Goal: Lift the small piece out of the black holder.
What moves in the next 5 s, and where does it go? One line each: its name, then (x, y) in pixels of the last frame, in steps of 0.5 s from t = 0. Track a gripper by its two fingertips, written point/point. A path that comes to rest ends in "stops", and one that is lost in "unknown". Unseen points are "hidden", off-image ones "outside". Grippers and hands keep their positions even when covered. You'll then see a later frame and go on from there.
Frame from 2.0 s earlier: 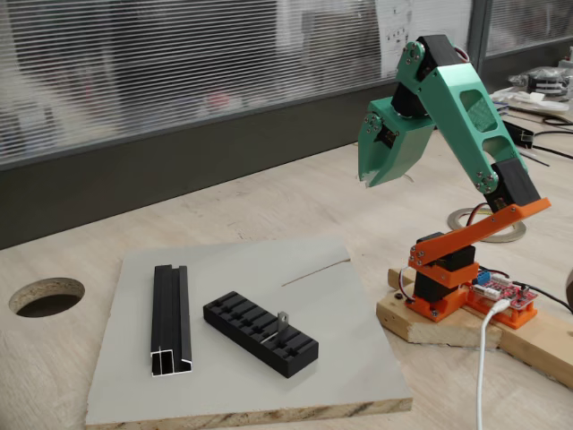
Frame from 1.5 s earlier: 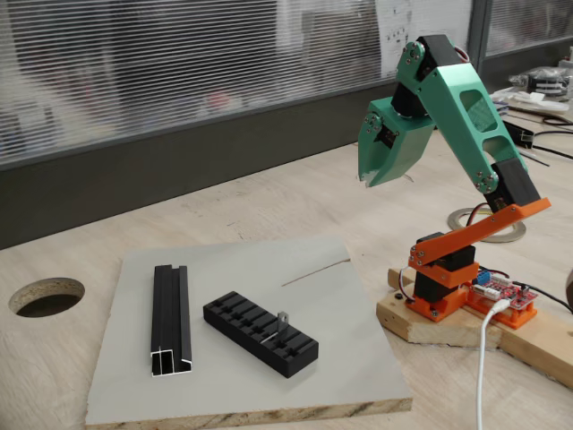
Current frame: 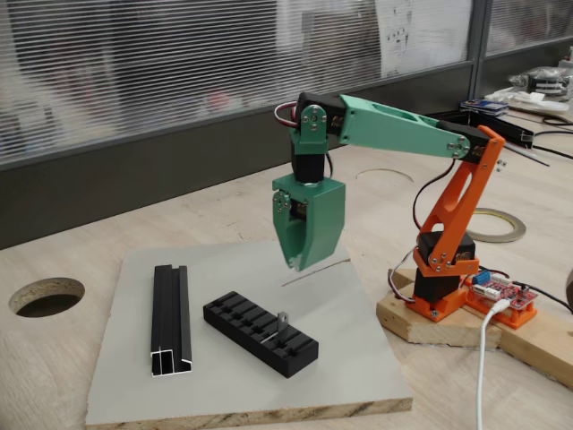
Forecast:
gripper: (327, 276)/(324, 274) (305, 282)/(303, 280) (307, 322)/(290, 306) (309, 323)/(288, 304) (319, 333)/(297, 314) (311, 333)/(289, 314) (308, 325)/(286, 306) (308, 325)/(286, 307) (309, 327)/(286, 309) (313, 337)/(291, 318) (313, 336)/(291, 318)

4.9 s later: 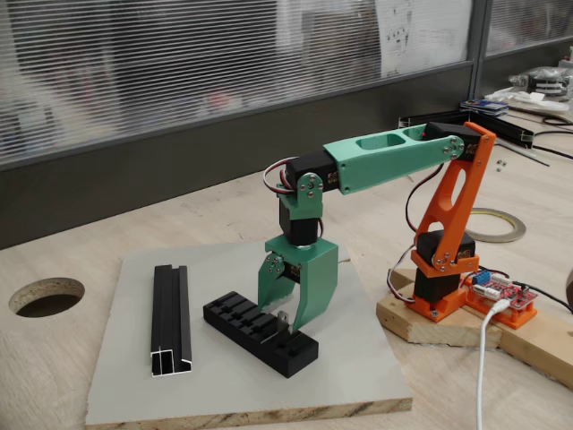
small metal angle bracket: (277, 328) (277, 328) (277, 329) (277, 330) (277, 331) (278, 332) (279, 330) (276, 299) (270, 246) (269, 226) (269, 218)
gripper: (314, 337)/(291, 319) (313, 336)/(291, 318) (317, 342)/(296, 325) (316, 342)/(305, 333) (316, 342)/(305, 333) (316, 341)/(310, 337) (315, 340)/(311, 337) (305, 320)/(301, 316) (291, 262)/(288, 258) (291, 236)/(290, 232) (292, 233)/(291, 229)

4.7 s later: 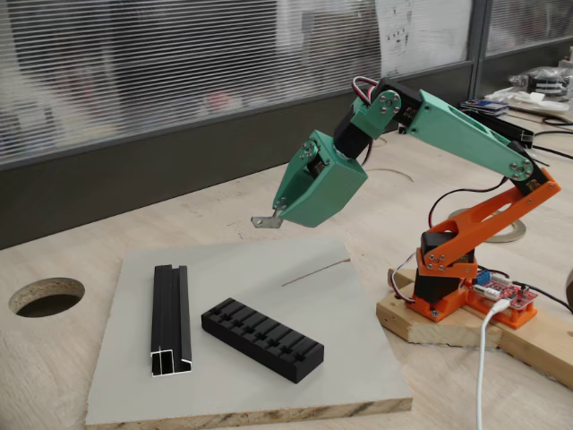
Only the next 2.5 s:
small metal angle bracket: (269, 218) (269, 218) (269, 218) (269, 218) (268, 211) (267, 203)
gripper: (292, 233)/(291, 229) (292, 233)/(291, 229) (292, 233)/(291, 229) (292, 233)/(291, 229) (292, 231)/(291, 227) (288, 217)/(287, 213)

